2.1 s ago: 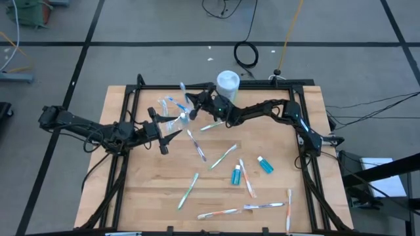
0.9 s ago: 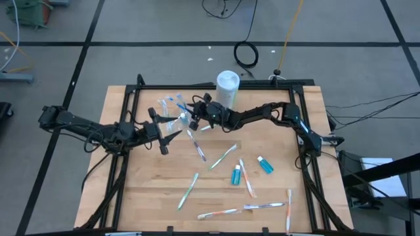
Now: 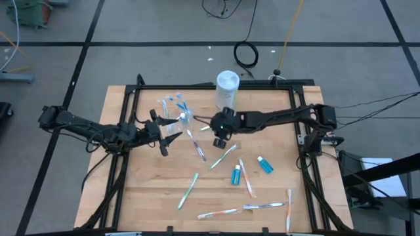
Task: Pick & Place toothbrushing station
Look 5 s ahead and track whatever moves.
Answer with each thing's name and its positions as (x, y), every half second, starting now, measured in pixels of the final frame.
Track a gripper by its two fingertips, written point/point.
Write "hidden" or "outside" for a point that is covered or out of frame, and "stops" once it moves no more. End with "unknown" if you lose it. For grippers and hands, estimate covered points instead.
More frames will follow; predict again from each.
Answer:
green and white toothbrush: (188, 191) (188, 191) (188, 191) (188, 191) (188, 191) (191, 191) (188, 183) (180, 161) (164, 123) (169, 115) (167, 116)
robot's left gripper: (179, 121)/(183, 132) (184, 143)/(182, 155) (190, 155)/(189, 166) (190, 167)/(191, 177) (193, 173)/(196, 182) (192, 174)/(193, 181) (194, 174)/(194, 176) (188, 149)/(188, 149) (168, 109)/(168, 109) (169, 106)/(169, 106) (168, 112)/(169, 112)
robot's right gripper: (213, 131)/(215, 127) (222, 142)/(223, 139) (221, 142)/(222, 138) (221, 142)/(222, 138) (217, 142)/(218, 138) stops

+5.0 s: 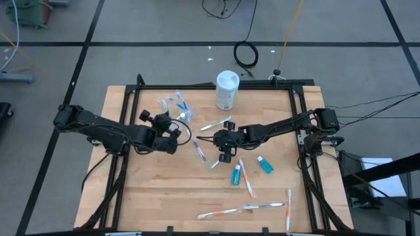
robot's left gripper: (168, 112)/(169, 112) (162, 116)/(162, 116) (160, 116)/(163, 118) (158, 121)/(163, 125) stops
robot's right gripper: (216, 144)/(217, 141) (216, 144)/(217, 141) (216, 144)/(217, 141) (220, 145)/(221, 141) (221, 153)/(222, 149) (225, 161)/(226, 159) (234, 167)/(236, 166) (235, 169)/(238, 168) (238, 170)/(243, 168) (236, 167)/(242, 164) (235, 171)/(240, 169)

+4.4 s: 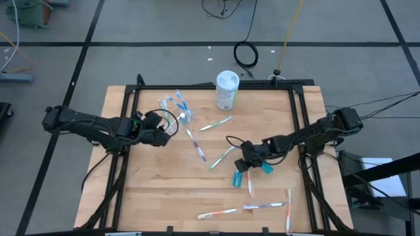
small teal mouthwash bottle: (238, 178) (237, 179) (237, 180) (237, 181) (236, 180) (236, 180) (235, 180) (234, 181) (229, 174) (220, 163) (217, 160)
robot's left gripper: (159, 121)/(164, 125) (159, 121)/(164, 125) (159, 121)/(164, 125) (159, 120)/(164, 124) (160, 120)/(165, 124) (162, 120)/(167, 123) (163, 119)/(168, 123) (163, 119)/(167, 123) (163, 119)/(168, 123) (186, 134)/(189, 139) (208, 151)/(210, 157)
robot's right gripper: (237, 169)/(242, 166) (237, 170)/(242, 168) (232, 172)/(235, 166) (237, 180)/(233, 173) (238, 177)/(234, 171) (240, 174)/(235, 168) (239, 176)/(233, 172) (237, 176)/(234, 174) (231, 168)/(229, 166) (222, 153)/(220, 153) (222, 152)/(220, 152)

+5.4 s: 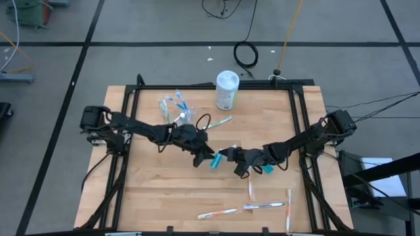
small teal mouthwash bottle: (217, 160) (216, 159) (216, 156) (215, 153) (214, 150) (213, 147) (211, 139) (200, 121) (180, 106) (176, 108) (173, 110)
robot's left gripper: (214, 154)/(214, 158) (217, 152)/(217, 156) (217, 145)/(217, 149) (217, 147)/(217, 151) (217, 146)/(217, 150) (217, 146)/(217, 149) (216, 140)/(216, 143) (204, 115)/(204, 120) (181, 101)/(184, 106) (178, 106)/(181, 110) (176, 109)/(179, 112)
robot's right gripper: (221, 152)/(219, 152) (220, 150)/(218, 150) (220, 149)/(218, 149) (218, 146)/(217, 146) (217, 143)/(216, 143) (218, 142)/(216, 142) (223, 132)/(221, 130) (226, 111)/(228, 107) (212, 134)/(213, 128) stops

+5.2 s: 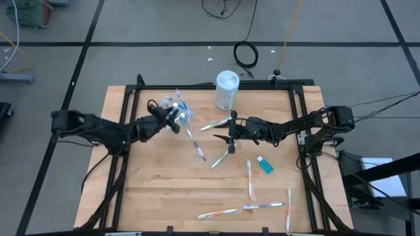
blue and white toothbrush: (184, 106) (184, 106) (186, 106) (189, 106) stops
small teal mouthwash bottle: (174, 110) (175, 111) (176, 111) (176, 113) (176, 114) (175, 117) stops
robot's left gripper: (176, 108)/(179, 110) (178, 106)/(181, 108) (176, 109)/(179, 112) (176, 110)/(180, 113) (176, 111)/(180, 114) (175, 110)/(180, 115) (174, 109)/(180, 114) (175, 109)/(181, 115) (179, 117)/(183, 124) (183, 126)/(185, 134) (187, 134)/(190, 140)

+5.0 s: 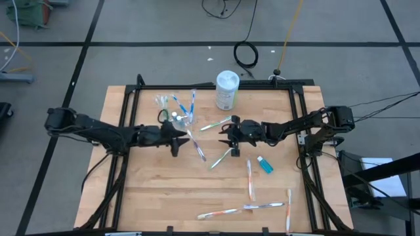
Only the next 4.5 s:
purple and white toothbrush: (197, 146) (197, 146) (197, 146) (198, 145) (199, 144) (202, 139) (211, 130) stops
robot's left gripper: (187, 134)/(190, 140) (189, 130)/(191, 136) (176, 118)/(179, 124) (175, 118)/(178, 124) (175, 118)/(178, 125) (176, 124)/(178, 131) (179, 123)/(182, 130) (197, 124)/(200, 130) (202, 125)/(204, 132) (203, 123)/(206, 129)
robot's right gripper: (218, 139)/(219, 133) (209, 136)/(211, 130) (193, 141)/(195, 135) (195, 143)/(197, 138) (196, 143)/(196, 142) (197, 140)/(197, 139) (211, 130)/(211, 129) stops

